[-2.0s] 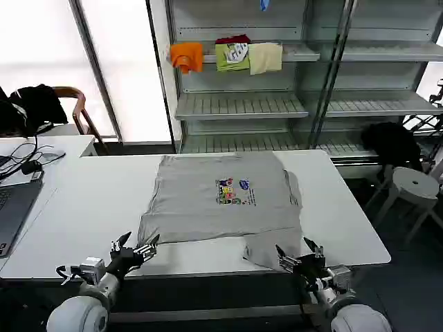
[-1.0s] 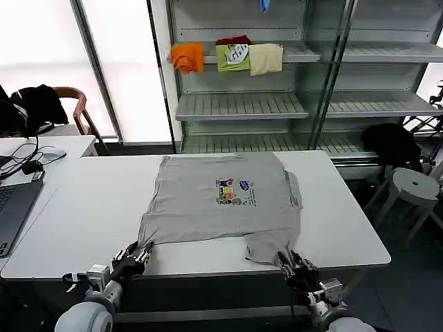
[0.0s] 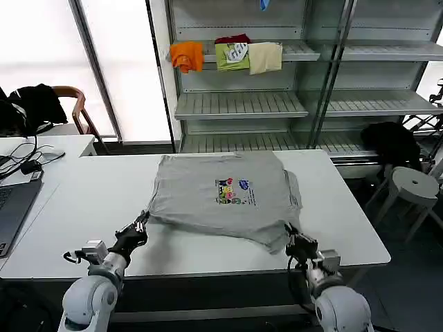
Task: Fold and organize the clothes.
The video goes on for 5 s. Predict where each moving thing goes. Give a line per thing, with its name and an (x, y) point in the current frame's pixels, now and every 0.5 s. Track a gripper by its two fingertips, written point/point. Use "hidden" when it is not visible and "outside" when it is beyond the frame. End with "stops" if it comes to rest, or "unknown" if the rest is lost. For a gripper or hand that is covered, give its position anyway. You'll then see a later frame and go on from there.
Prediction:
gray printed shirt: (227, 196) (224, 184) (224, 183) (224, 183) (224, 183) (224, 183) (224, 183) (225, 183) (225, 187) (225, 205) (217, 216)
robot's left gripper: (148, 213)/(148, 213) (149, 187)/(149, 187) (139, 186)/(159, 182) (141, 181)/(161, 179) (138, 191)/(159, 190) (139, 203)/(160, 203) (146, 206)/(156, 206) (152, 208)/(152, 208) (147, 209)/(147, 209) (137, 225)/(137, 225) (101, 244)/(129, 242)
robot's right gripper: (288, 209)/(288, 209) (279, 176)/(279, 176) (261, 169)/(281, 167) (265, 160)/(285, 158) (279, 175)/(300, 173) (291, 195)/(301, 194) (295, 201)/(295, 201) (295, 202)/(295, 202) (298, 206)/(298, 206) (300, 225)/(300, 225) (285, 245)/(310, 241)

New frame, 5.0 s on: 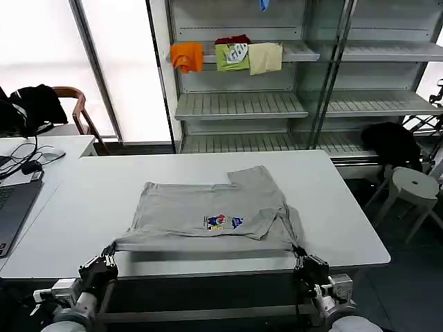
gray printed shirt: (217, 216) (215, 219) (214, 221) (213, 223) (213, 223) (213, 223) (213, 223) (212, 222) (211, 220) (210, 223) (210, 228)
robot's left gripper: (101, 244)/(129, 242) (90, 247)/(120, 243) (109, 209)/(136, 207) (138, 179)/(160, 179) (142, 178)/(162, 179) (140, 184)/(160, 185) (147, 188)/(148, 188) (150, 187)/(150, 187) (146, 175)/(146, 175) (145, 184)/(145, 184) (143, 200)/(143, 200)
robot's right gripper: (285, 245)/(310, 241) (293, 237)/(320, 233) (279, 190)/(303, 187) (260, 165)/(280, 164) (256, 168)/(274, 165) (256, 170)/(273, 167) (263, 171)/(263, 171) (262, 166)/(262, 166) (256, 156)/(256, 156) (269, 171)/(269, 171) (276, 189)/(276, 189)

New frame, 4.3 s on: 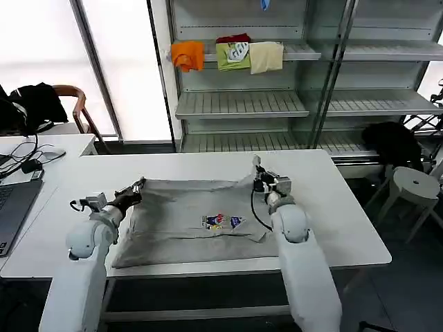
gray printed shirt: (210, 221) (210, 226) (210, 231) (209, 237) (209, 237) (209, 237) (210, 237) (214, 236) (187, 231) (136, 222) (133, 222)
robot's left gripper: (145, 179)/(145, 179) (144, 194)/(144, 194) (139, 207)/(139, 207) (129, 218)/(149, 219) (124, 220)/(145, 222) (120, 223)/(143, 223) (128, 230)/(129, 230) (136, 234)/(136, 234) (128, 222)/(128, 222) (59, 195)/(59, 195) (77, 180)/(77, 180)
robot's right gripper: (261, 164)/(261, 164) (275, 182)/(275, 182) (278, 196)/(278, 196) (270, 213)/(293, 207) (286, 220)/(309, 213) (299, 201)/(324, 199) (302, 180)/(328, 181) (305, 177)/(330, 180) (308, 178)/(334, 181) (305, 180)/(330, 183) (304, 183)/(329, 186)

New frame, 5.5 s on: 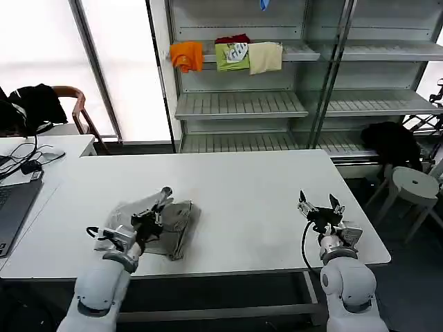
gray printed shirt: (147, 226) (150, 228) (152, 228) (152, 228) (152, 228) (154, 228) (150, 227) (112, 217) (36, 198) (90, 210) (142, 216)
robot's left gripper: (157, 201)/(157, 201) (172, 212)/(194, 221) (187, 219)/(209, 228) (137, 200)/(161, 203) (106, 214)/(129, 213) (116, 221)/(118, 221) (126, 225)/(127, 225) (97, 207)/(98, 207) (18, 171)/(18, 171) (91, 192)/(92, 192) (170, 200)/(171, 201)
robot's right gripper: (307, 187)/(332, 190) (304, 189)/(329, 192) (304, 191)/(329, 194) (300, 192)/(325, 193) (291, 187)/(315, 188) (291, 189)/(316, 189) (294, 189)/(319, 189) (294, 188)/(319, 188) (290, 191)/(314, 192) (297, 201)/(321, 202) (299, 201)/(323, 202)

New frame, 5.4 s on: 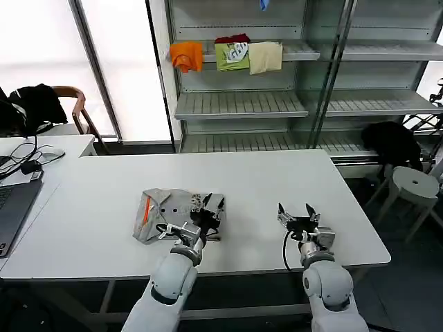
gray printed shirt: (181, 216) (181, 216) (181, 216) (181, 216) (181, 216) (181, 216) (181, 216) (184, 216) (191, 216) (200, 216) (209, 216)
robot's left gripper: (201, 195)/(223, 203) (200, 182)/(225, 190) (152, 186)/(177, 190) (135, 197)/(160, 199) (126, 203)/(151, 204) (125, 206)/(151, 206) (124, 210)/(149, 211) (125, 210)/(149, 210) (126, 211)/(150, 211) (127, 213)/(152, 213) (120, 207)/(145, 207)
robot's right gripper: (289, 200)/(312, 200) (238, 198)/(259, 197) (208, 208)/(228, 208) (212, 214)/(221, 215) (218, 212)/(218, 212) (233, 203)/(240, 203) (218, 207)/(238, 208) (222, 213)/(222, 213) (227, 211)/(227, 211) (243, 205)/(254, 206) (261, 205)/(284, 202)

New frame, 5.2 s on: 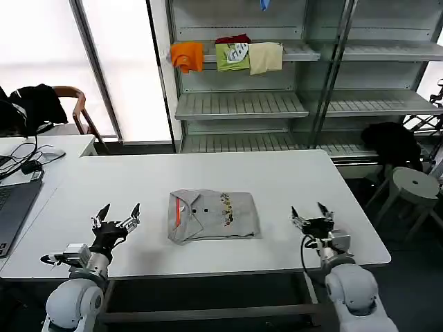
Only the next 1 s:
robot's left gripper: (116, 204)/(141, 204) (106, 206)/(131, 205) (106, 209)/(130, 208)
robot's right gripper: (281, 203)/(304, 199) (318, 200)/(343, 195) (327, 196)/(352, 192)

